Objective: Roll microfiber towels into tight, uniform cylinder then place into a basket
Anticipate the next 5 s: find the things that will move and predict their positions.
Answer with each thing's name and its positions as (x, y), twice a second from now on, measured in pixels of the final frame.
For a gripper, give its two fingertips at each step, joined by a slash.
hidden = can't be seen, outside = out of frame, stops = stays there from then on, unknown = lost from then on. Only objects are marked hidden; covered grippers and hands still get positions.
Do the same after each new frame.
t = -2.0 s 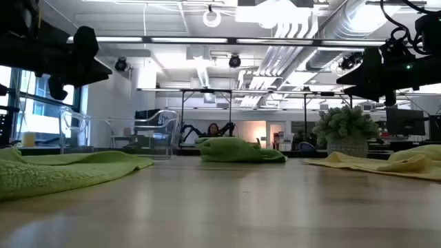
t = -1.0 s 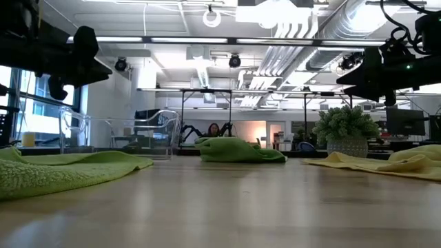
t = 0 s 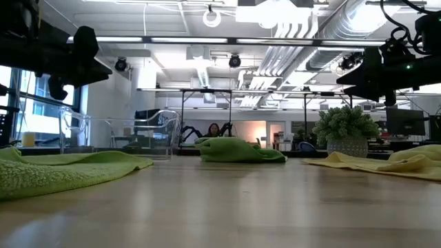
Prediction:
right gripper: (336, 81)/(344, 91) (336, 81)/(344, 91) (336, 81)/(344, 91) (336, 81)/(344, 91) (336, 81)/(344, 91) (336, 77)/(344, 88) (337, 72)/(343, 84) (337, 66)/(343, 78) (338, 53)/(341, 65) (333, 60)/(338, 69) (334, 74)/(338, 80)

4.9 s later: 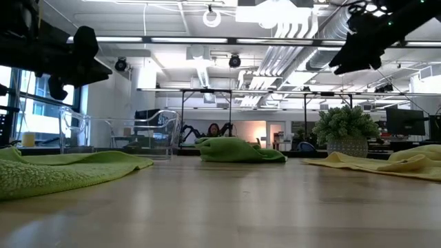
yellow microfiber towel: (398, 163) (398, 163) (398, 163) (389, 163) (367, 164) (341, 164) (336, 164) (336, 164) (336, 164) (334, 164) (332, 164)
left gripper: (112, 72)/(109, 78) (112, 72)/(109, 78) (112, 72)/(109, 78) (112, 72)/(109, 78) (112, 72)/(109, 78) (112, 72)/(109, 78) (112, 72)/(109, 78) (112, 72)/(109, 78) (112, 72)/(109, 78) (114, 70)/(112, 76) (118, 59)/(117, 66)
right gripper: (329, 65)/(335, 73) (352, 107)/(351, 106) (379, 140)/(376, 137) (371, 161)/(367, 157) (339, 159)/(332, 156) (303, 151)/(292, 150) (298, 100)/(276, 101) (329, 128)/(306, 125) (338, 134)/(313, 132) (323, 158)/(306, 152) (313, 172)/(304, 164)

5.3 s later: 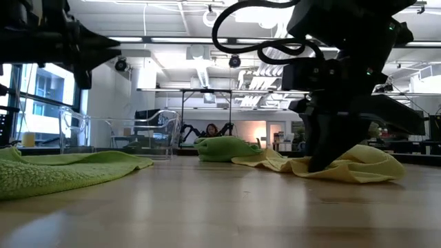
yellow microfiber towel: (331, 164) (332, 164) (334, 164) (335, 164) (335, 164) (332, 164) (330, 162) (328, 161) (302, 134) (276, 107) (257, 89)
left gripper: (121, 43)/(121, 52) (117, 33)/(120, 44) (114, 23)/(119, 36) (112, 15)/(118, 30) (113, 18)/(118, 32) (113, 18)/(118, 32) (113, 17)/(118, 31) (112, 16)/(118, 29) outside outside outside
right gripper: (311, 172)/(305, 165) (308, 167)/(301, 160) (305, 162)/(297, 156) (302, 161)/(293, 156) (300, 172)/(289, 166) (291, 169)/(284, 164) (289, 159)/(284, 155) (290, 147)/(287, 143) outside outside outside

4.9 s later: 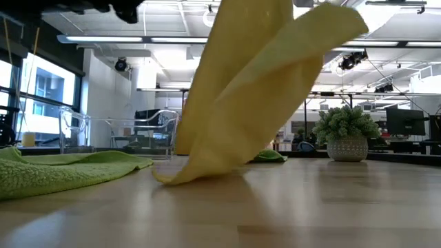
yellow microfiber towel: (255, 86) (263, 98) (271, 110) (273, 110) (279, 98) (260, 88) (262, 91) (270, 76) (279, 72) (291, 103) (296, 120)
left gripper: outside outside (201, 107)/(197, 105) (209, 127)/(206, 125) (217, 87)/(215, 85) (210, 31)/(208, 28) (216, 21)/(214, 19) (218, 21)/(216, 19) (218, 21)/(216, 18) (209, 62)/(207, 57) (198, 80)/(201, 75)
right gripper: outside outside outside outside outside (316, 6)/(315, 3) (325, 23)/(327, 21) outside outside (358, 40)/(362, 37) (365, 61)/(369, 59)

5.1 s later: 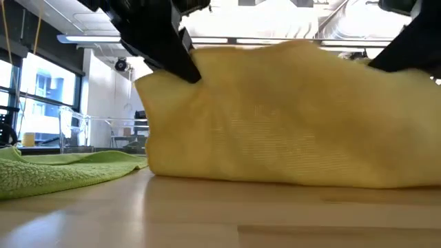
yellow microfiber towel: (296, 123) (305, 144) (309, 156) (310, 155) (309, 154) (310, 155) (305, 157) (301, 158) (294, 159) (289, 158) (284, 156)
left gripper: (196, 82)/(201, 76) (206, 134)/(209, 129) (215, 152)/(218, 149) (221, 145)/(225, 142) (217, 145)/(221, 141) (218, 145)/(222, 142) (220, 145)/(223, 142) (221, 145)/(225, 141) (222, 144)/(226, 140) (219, 141)/(223, 138) (212, 136)/(216, 132)
right gripper: (367, 66)/(371, 65) (349, 98)/(352, 96) (351, 121)/(351, 117) (357, 125)/(360, 123) (364, 121)/(368, 119) (376, 124)/(380, 123) (384, 139)/(385, 136) (389, 145)/(387, 141) (385, 114)/(382, 110) (374, 101)/(370, 96) (354, 116)/(351, 112)

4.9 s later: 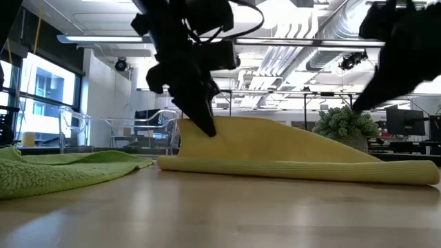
yellow microfiber towel: (284, 156) (282, 156) (282, 155) (284, 154) (284, 154) (284, 153) (295, 152) (303, 131) (303, 128) (296, 151) (300, 160)
left gripper: (212, 136)/(216, 133) (215, 133)/(219, 130) (222, 128)/(226, 125) (239, 118)/(244, 114) (239, 118)/(244, 115) (239, 118)/(244, 114) (230, 123)/(234, 120) (220, 103)/(224, 100) (181, 103)/(187, 99) (219, 121)/(224, 117) (232, 136)/(236, 132)
right gripper: (355, 112)/(352, 107) (350, 131)/(346, 128) (348, 149)/(343, 146) (360, 159)/(349, 156) (363, 163)/(354, 160) (366, 165)/(362, 162) (345, 127)/(340, 123) (342, 63)/(337, 61) (405, 70)/(372, 63) (379, 140)/(374, 136) (378, 147)/(373, 143)

